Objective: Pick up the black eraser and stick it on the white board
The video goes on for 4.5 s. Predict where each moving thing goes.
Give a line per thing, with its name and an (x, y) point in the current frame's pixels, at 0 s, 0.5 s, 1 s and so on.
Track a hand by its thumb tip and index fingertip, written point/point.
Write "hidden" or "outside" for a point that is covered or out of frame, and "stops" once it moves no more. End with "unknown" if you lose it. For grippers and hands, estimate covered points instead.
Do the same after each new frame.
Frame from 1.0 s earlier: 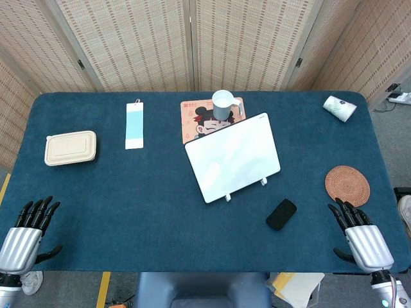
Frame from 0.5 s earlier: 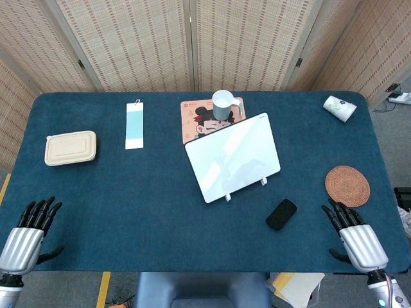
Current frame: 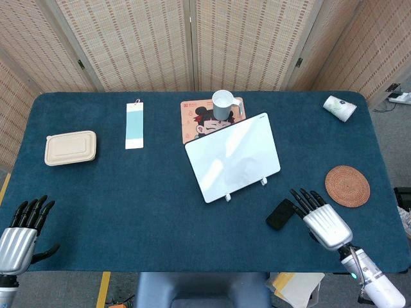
black eraser: (281, 214) (281, 214) (281, 214) (282, 216) (279, 196) (265, 171) (250, 162) stops
right robot hand: (310, 234)/(293, 206) (297, 221)/(284, 202) (287, 219)/(275, 201) (284, 219)/(272, 202) (283, 200)/(275, 181) (268, 176)/(261, 157) (256, 168)/(249, 148) (255, 166)/(249, 145) (261, 171)/(251, 142) (305, 218)/(295, 179)

